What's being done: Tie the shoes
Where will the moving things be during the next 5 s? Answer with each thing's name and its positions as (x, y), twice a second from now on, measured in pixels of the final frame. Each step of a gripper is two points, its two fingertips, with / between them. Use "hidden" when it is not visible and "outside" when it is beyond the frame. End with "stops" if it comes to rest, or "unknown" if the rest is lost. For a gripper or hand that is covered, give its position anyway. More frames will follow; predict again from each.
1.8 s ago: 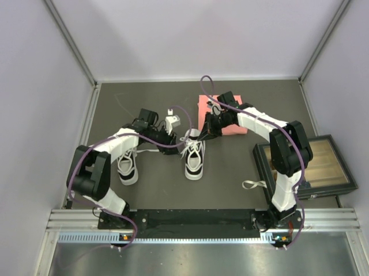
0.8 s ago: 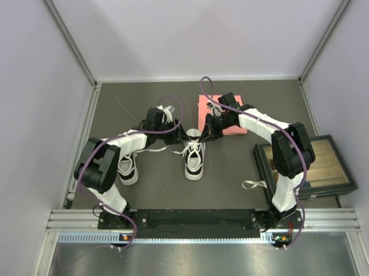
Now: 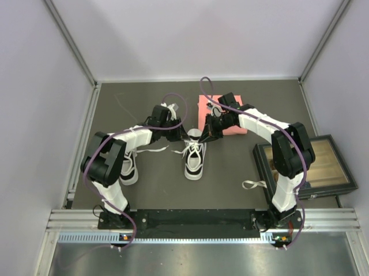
robot's left gripper: (187, 138)/(189, 138) (188, 133)/(188, 133) (184, 133)/(184, 133) (179, 130)/(179, 130) (178, 131)/(184, 131) (178, 139)/(181, 143) (187, 147)/(188, 151) (188, 147)/(188, 147) (182, 144)/(182, 144) (180, 147)/(180, 147) (179, 148)/(179, 148)
robot's right gripper: (199, 142)/(199, 142) (201, 144)/(201, 144) (206, 150)/(206, 150) (208, 151)/(208, 151) (208, 150)/(208, 150) (205, 146)/(206, 146) (204, 147)/(207, 147) (203, 146)/(208, 147) (202, 145)/(208, 146) (201, 140)/(206, 141) (199, 136)/(202, 136)

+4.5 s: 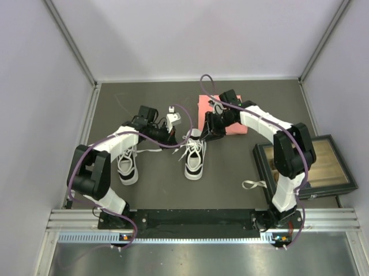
robot's right gripper: (201, 139)/(205, 140) (199, 136)/(202, 136) (199, 141)/(202, 140) (197, 144)/(200, 144) (198, 146)/(199, 145) (202, 143)/(202, 143) (205, 144)/(205, 144) (200, 150)/(201, 150) (200, 148)/(203, 147) (200, 143)/(203, 143) (196, 144)/(199, 144)

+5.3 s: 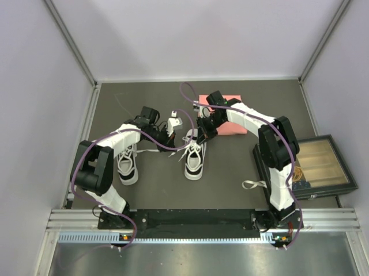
robot's left gripper: (176, 151)/(176, 151) (175, 153)/(175, 153) (172, 160)/(172, 160) (171, 159)/(173, 162) (175, 134)/(181, 135) (187, 137)/(194, 135) (190, 143)/(197, 140) (191, 140)/(197, 138) (193, 141)/(198, 139) (194, 138)/(194, 138) (189, 135)/(189, 135)
robot's right gripper: (197, 145)/(197, 145) (200, 140)/(200, 140) (202, 144)/(202, 144) (202, 145)/(202, 145) (202, 146)/(202, 146) (202, 147)/(202, 147) (201, 146)/(201, 146) (201, 146)/(201, 146) (201, 146)/(201, 146) (203, 150)/(203, 150) (205, 153)/(205, 153)

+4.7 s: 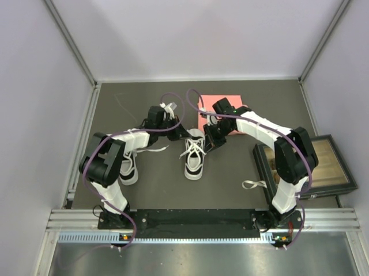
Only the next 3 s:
robot's left gripper: (190, 136)/(190, 136) (188, 134)/(188, 134) (188, 135)/(188, 135) (183, 135)/(188, 135) (172, 137)/(177, 139) (183, 164)/(186, 168) (165, 133)/(177, 143)
robot's right gripper: (205, 152)/(205, 152) (206, 154)/(206, 154) (207, 153)/(207, 153) (204, 149)/(209, 148) (206, 142)/(219, 141) (208, 143)/(225, 143) (211, 135)/(227, 134)

